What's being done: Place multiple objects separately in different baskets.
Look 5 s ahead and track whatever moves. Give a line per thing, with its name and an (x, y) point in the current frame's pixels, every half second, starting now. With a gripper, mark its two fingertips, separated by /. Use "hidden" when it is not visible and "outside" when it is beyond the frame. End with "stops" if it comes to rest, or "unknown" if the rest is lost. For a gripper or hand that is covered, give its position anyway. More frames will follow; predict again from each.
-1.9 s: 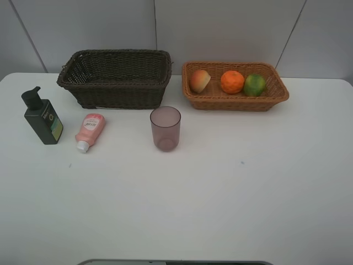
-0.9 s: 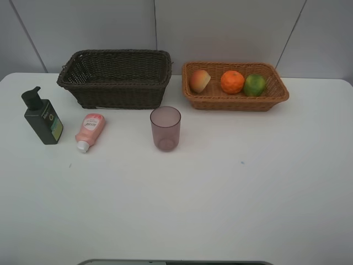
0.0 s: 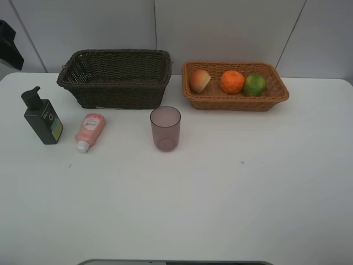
dark green pump bottle: (43, 118) (43, 118) (43, 118) (43, 118) (43, 118) (45, 118) (43, 113) (49, 89) (70, 45) (108, 47) (130, 61)
black robot gripper: (0, 69)/(21, 70) (0, 76)/(36, 76) (6, 91)/(46, 92) (27, 110)/(65, 111) (29, 112)/(64, 115) (35, 112)/(57, 115) (32, 107)/(55, 110) (38, 81)/(62, 85) (59, 37)/(83, 40) (99, 39)/(119, 43) (123, 56)/(139, 60)

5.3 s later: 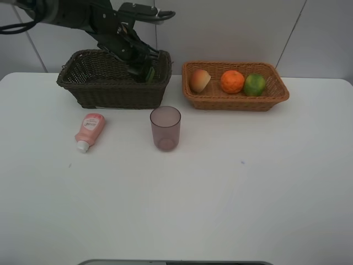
black robot gripper: (134, 62)/(149, 66) (135, 63)/(151, 66) (129, 57)/(160, 60) (119, 49)/(148, 57) (120, 58)/(155, 71) (125, 81)/(159, 92) (129, 104)/(164, 113) (133, 118)/(167, 126) (136, 123)/(169, 131) (147, 126)/(159, 126) (150, 126)/(157, 124)

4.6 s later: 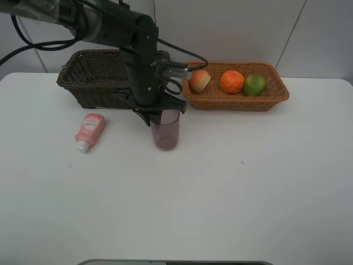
translucent purple cup: (165, 128) (165, 127) (165, 126) (161, 105) (133, 76) (92, 52) (96, 57) (107, 67) stops
black robot gripper: (149, 126)/(158, 125) (150, 126)/(157, 124) (150, 126)/(157, 124) (145, 104)/(152, 102) (115, 73)/(124, 72) (76, 52)/(84, 48) (83, 57)/(89, 55) (92, 66)/(98, 64) (84, 61)/(99, 60) (75, 56)/(101, 56) (64, 54)/(98, 55)

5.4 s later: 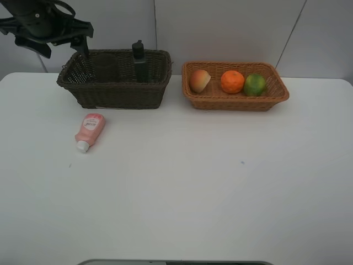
black robot gripper: (49, 58)/(87, 59) (36, 100)/(76, 100) (40, 128)/(80, 123) (49, 134)/(86, 128) (62, 125)/(97, 123) (67, 126)/(101, 124) (71, 126)/(104, 125) (75, 129)/(107, 129) (77, 132)/(103, 134) (78, 132)/(100, 135) (77, 133)/(100, 136)

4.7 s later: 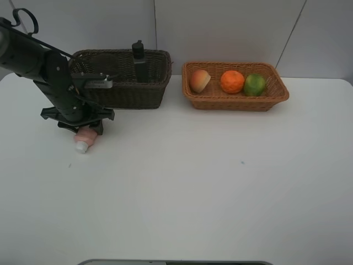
pink bottle with white cap: (88, 131) (87, 133) (78, 116) (81, 60) (92, 37) (106, 40) (112, 53) (116, 63) (124, 78) (128, 81) (128, 81)
black robot gripper: (78, 132)/(100, 135) (76, 134)/(99, 136) (66, 119)/(92, 122) (69, 60)/(95, 60) (79, 39)/(104, 36) (95, 48)/(116, 43) (104, 62)/(122, 57) (108, 66)/(126, 59) (111, 64)/(131, 55) (91, 57)/(111, 51) (52, 54)/(71, 50)

